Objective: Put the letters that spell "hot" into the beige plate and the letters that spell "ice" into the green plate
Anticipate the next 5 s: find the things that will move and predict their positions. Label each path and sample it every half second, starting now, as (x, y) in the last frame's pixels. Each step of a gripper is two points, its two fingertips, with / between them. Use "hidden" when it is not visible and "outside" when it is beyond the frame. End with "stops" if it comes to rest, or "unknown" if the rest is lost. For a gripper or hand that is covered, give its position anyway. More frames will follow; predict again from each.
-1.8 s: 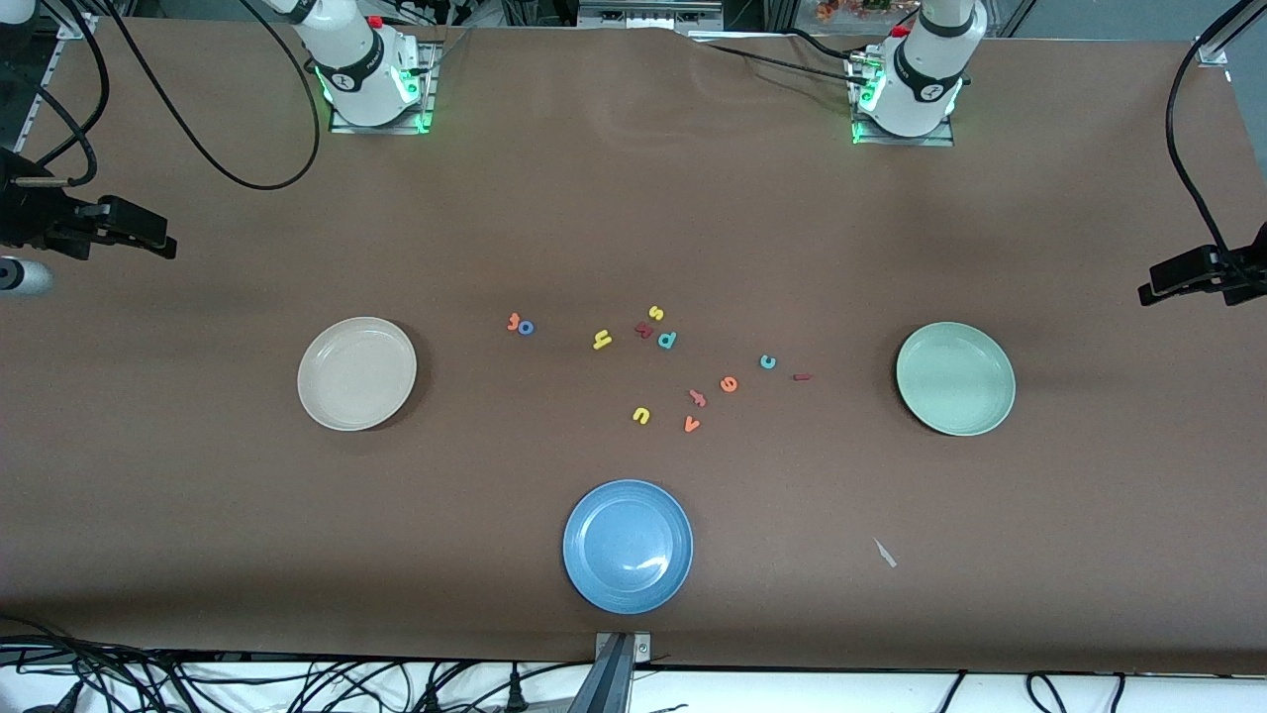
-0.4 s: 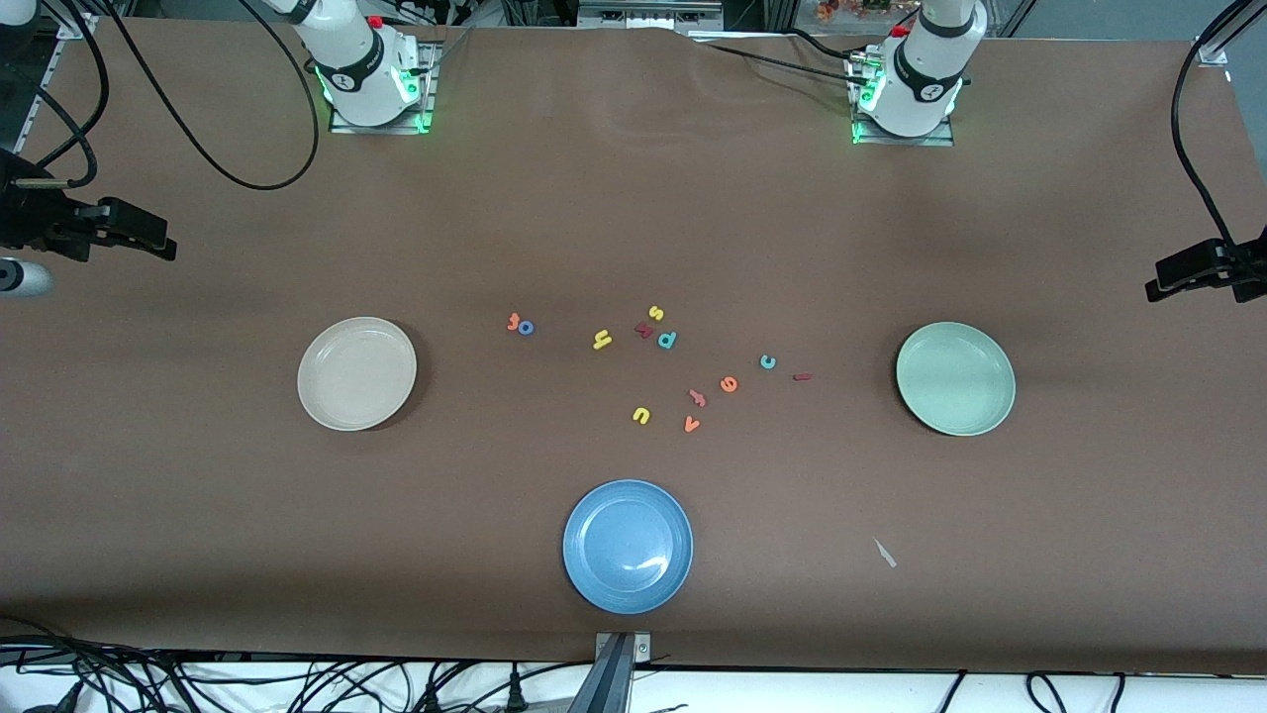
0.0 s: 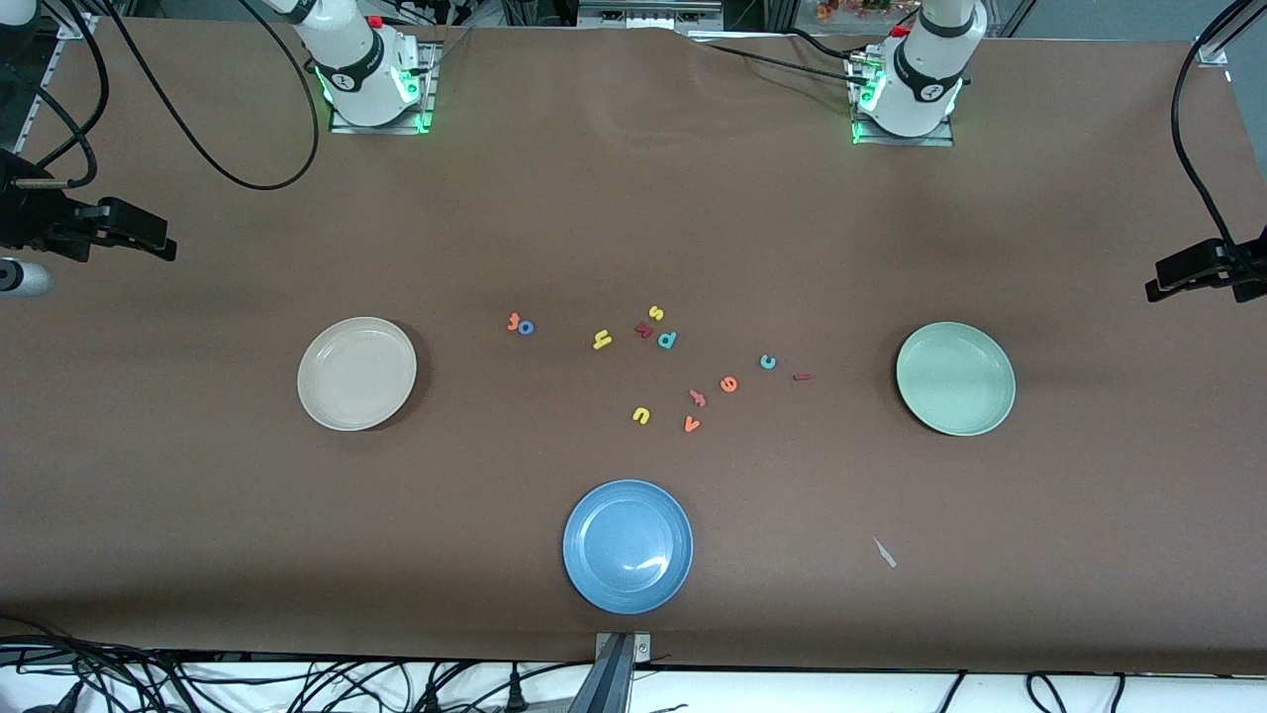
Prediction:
robot's left gripper: (1151, 293)/(1233, 293) (1150, 293)/(1232, 293) (1150, 293)/(1232, 293) (1122, 292)/(1205, 297) (1080, 288)/(1157, 293) (1101, 308)/(1177, 310) (1096, 311)/(1170, 313) (1101, 315)/(1176, 315) (1096, 314)/(1170, 315) (1085, 322)/(1161, 325) (1066, 320)/(1143, 326)

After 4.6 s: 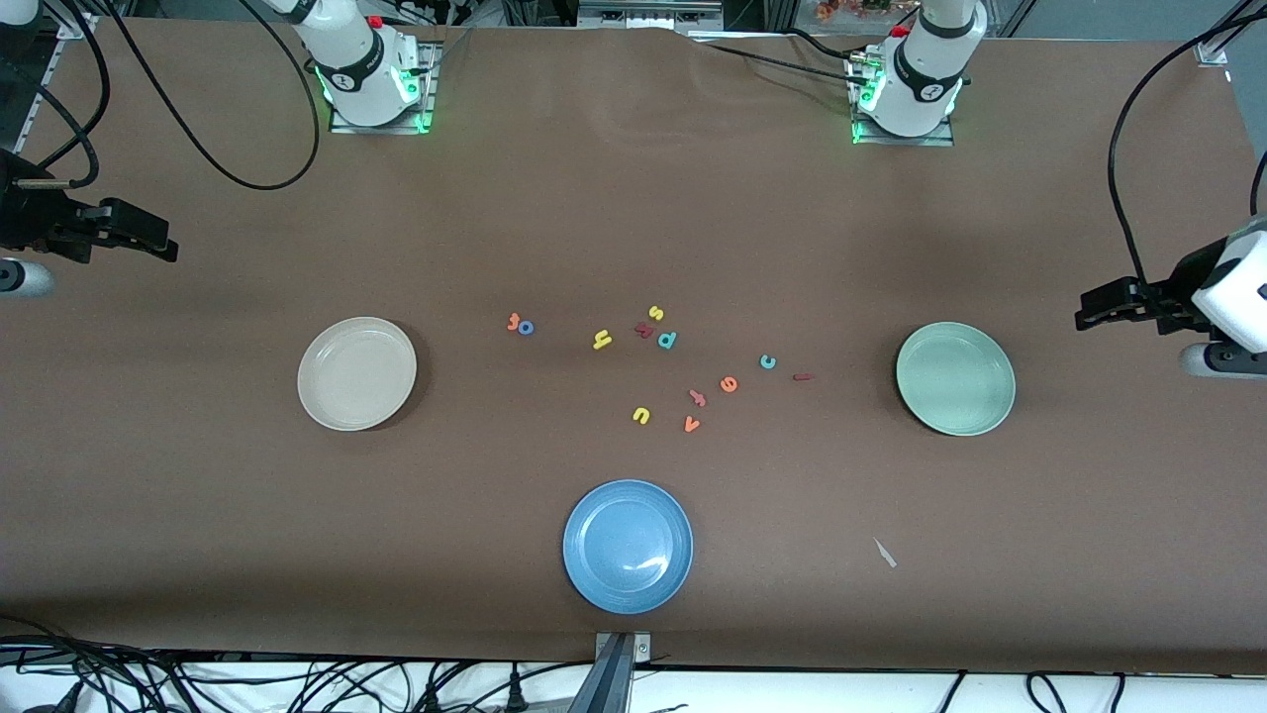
robot's left gripper: (1081, 322)/(1156, 326) (1066, 320)/(1143, 326) (1066, 320)/(1143, 326) (1062, 320)/(1139, 327) (1037, 325)/(1112, 330) (1026, 334)/(1100, 339) (936, 362)/(1005, 365) (853, 390)/(914, 386) (794, 396)/(844, 387) (787, 383)/(833, 375) (788, 376)/(825, 370)

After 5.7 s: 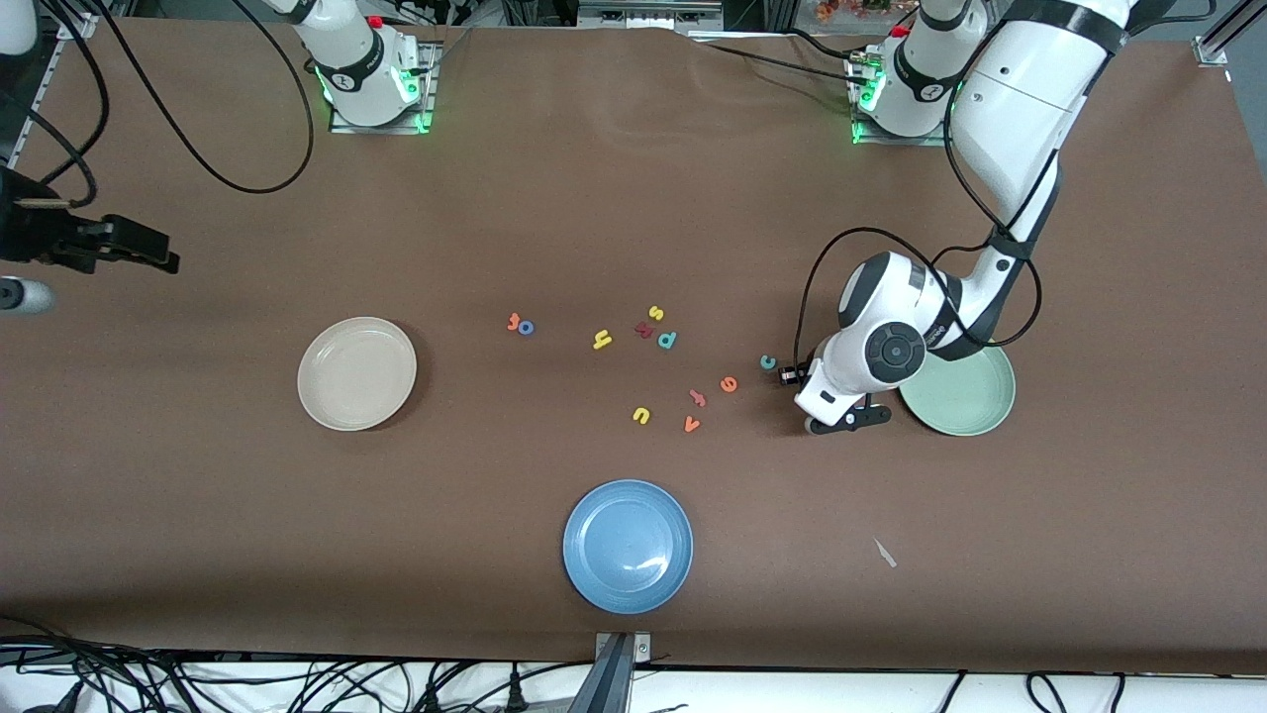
robot's left gripper: (792, 376)/(816, 372) (796, 376)/(811, 373) (796, 379)/(811, 376) (848, 374)/(865, 372) (947, 372)/(965, 372) (942, 375)/(977, 376) (862, 381)/(917, 377) (767, 367)/(814, 361) (743, 357)/(784, 353) stops
robot's right gripper: (98, 265)/(175, 265) (181, 288)/(251, 281) (341, 349)/(405, 343) (430, 348)/(487, 345) (445, 323)/(498, 318) (450, 309)/(501, 303) (464, 313)/(514, 309) (473, 317)/(522, 313) (475, 317)/(522, 314) (484, 319)/(522, 315) (492, 320)/(515, 318)

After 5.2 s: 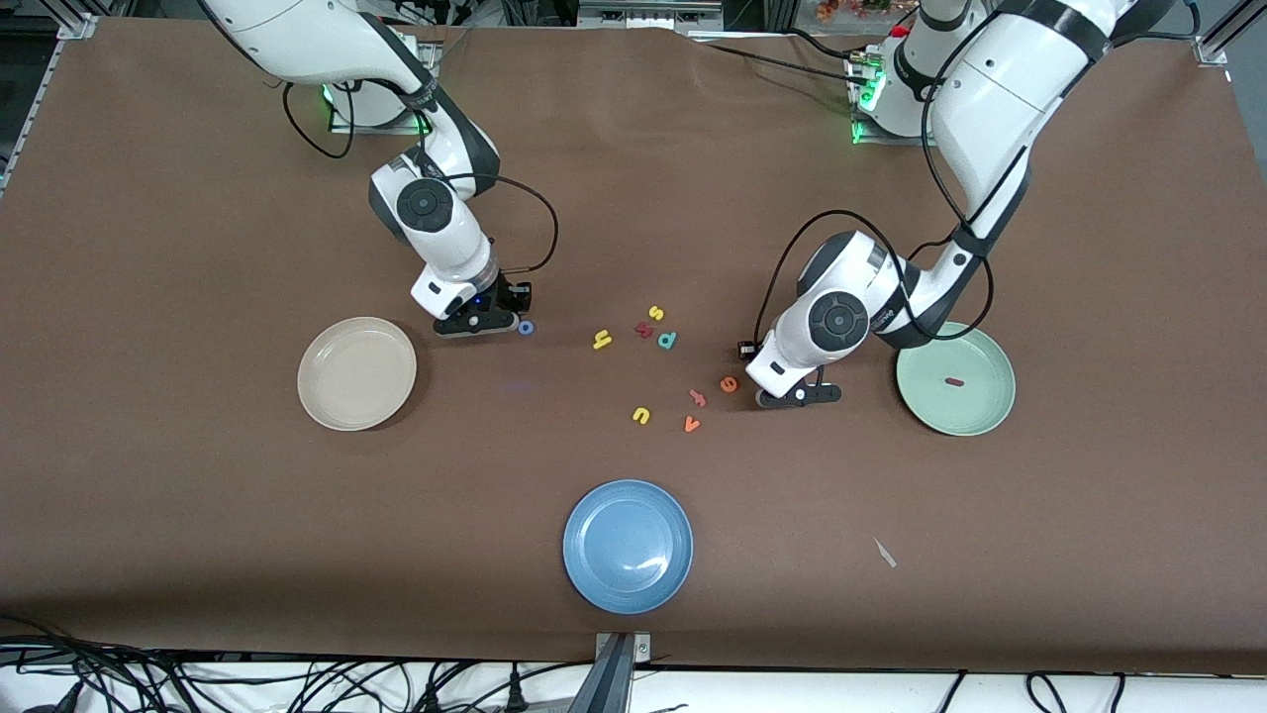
orange letter t: hidden hidden hidden hidden hidden hidden hidden (503, 330) (448, 345) (383, 355) (387, 364)
robot's left gripper: (755, 355)/(780, 353) (761, 355)/(774, 354) (767, 355)/(770, 355) (762, 360)/(778, 358) (763, 370)/(778, 367) (767, 376)/(778, 374) (781, 388)/(793, 386) (906, 371)/(919, 370) (929, 358)/(952, 359) (853, 368)/(907, 362) (737, 387)/(787, 371)
robot's right gripper: (492, 321)/(517, 319) (495, 325)/(519, 322) (496, 325)/(518, 322) (498, 325)/(518, 322) (495, 326)/(518, 322) (490, 325)/(513, 322) (493, 326)/(509, 323) (497, 327)/(507, 325) (452, 340)/(462, 338) (368, 354)/(380, 353) (373, 350)/(398, 348)

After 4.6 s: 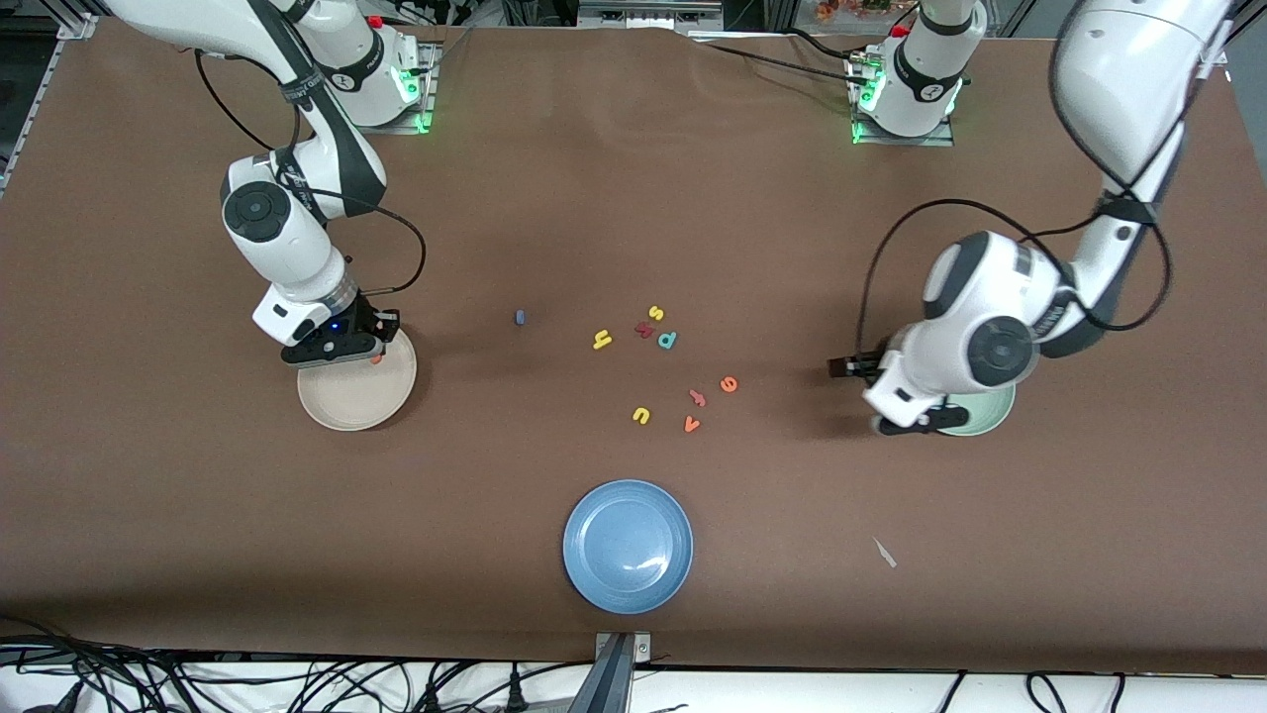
orange letter t: (374, 356) (390, 365) stops
blue letter o: (521, 317) (521, 317) (521, 317) hidden hidden (531, 317) (531, 317) hidden hidden hidden (463, 341)
robot's left gripper: (836, 367)/(890, 361) (732, 388)/(780, 372) (715, 393)/(760, 377) (720, 395)/(756, 382) (716, 392)/(751, 379) (721, 393)/(747, 383) (725, 393)/(743, 386) (716, 392)/(740, 383) (721, 391)/(733, 386) (757, 405)/(770, 400) (915, 383)/(931, 381)
robot's right gripper: (367, 354)/(381, 352) (381, 348)/(407, 346) (482, 328)/(507, 330) (512, 323)/(535, 326) (514, 319)/(536, 322) (518, 313)/(534, 314) (517, 313)/(537, 315) (523, 313)/(543, 313) (526, 314)/(540, 314) (522, 317)/(536, 317) (452, 340)/(468, 340)

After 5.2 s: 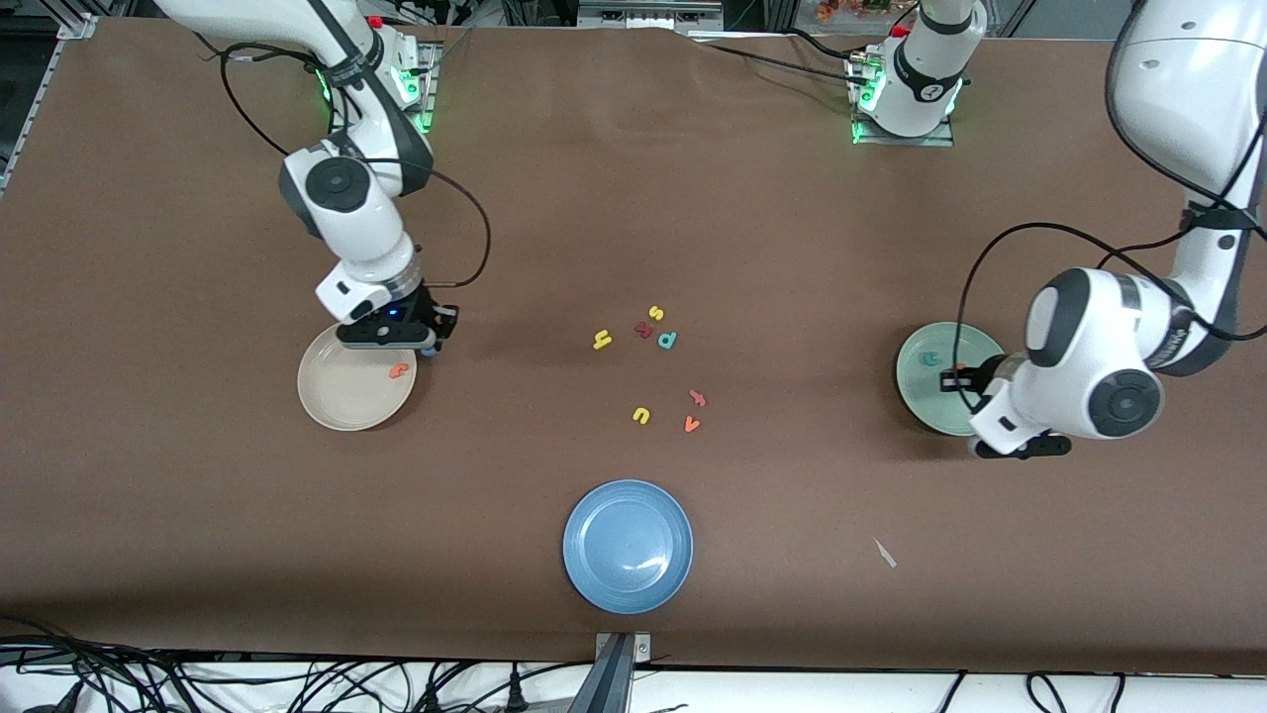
blue letter o: (430, 351) hidden (368, 370) (380, 378) stops
robot's left gripper: (951, 375)/(966, 375) (979, 362)/(998, 362) (993, 378)/(1051, 379) (1096, 358)/(1174, 358) (1122, 324)/(1197, 325) (1153, 290)/(1232, 290) (1132, 274)/(1206, 277) (1115, 259)/(1187, 263) stops
robot's right gripper: (422, 348)/(438, 348) (357, 361)/(373, 362) (354, 367)/(370, 368) (345, 366)/(379, 367) (367, 364)/(421, 366) (474, 360)/(523, 372) (544, 337)/(582, 364) (584, 335)/(614, 370) (586, 329)/(611, 367) (597, 319)/(619, 357) (598, 321)/(619, 356)

